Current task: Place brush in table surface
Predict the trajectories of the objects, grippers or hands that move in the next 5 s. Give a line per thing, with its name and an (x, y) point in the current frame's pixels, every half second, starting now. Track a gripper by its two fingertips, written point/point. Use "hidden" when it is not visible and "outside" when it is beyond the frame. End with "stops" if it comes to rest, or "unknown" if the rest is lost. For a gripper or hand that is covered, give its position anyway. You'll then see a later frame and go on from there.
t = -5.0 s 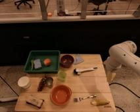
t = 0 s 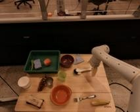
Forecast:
white dish brush with black bristles: (85, 71) (85, 70) (86, 70) (86, 70) (87, 70) (87, 70) (88, 70) (89, 69) (89, 69) stops
robot's right gripper: (93, 76)/(88, 64) (92, 76)/(88, 64) (92, 76)/(88, 65) (91, 76)/(87, 66) (90, 73)/(89, 69) (92, 70)/(92, 69) (95, 69)/(94, 68) (96, 72)/(94, 69) (97, 74)/(94, 68) (95, 74)/(94, 71) (94, 75)/(93, 73)

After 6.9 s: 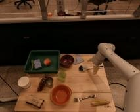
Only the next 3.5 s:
robot's right gripper: (94, 74)/(88, 63) (92, 74)/(88, 64) (93, 76)/(90, 67) (92, 72)/(91, 69) (92, 71)/(92, 70) stops

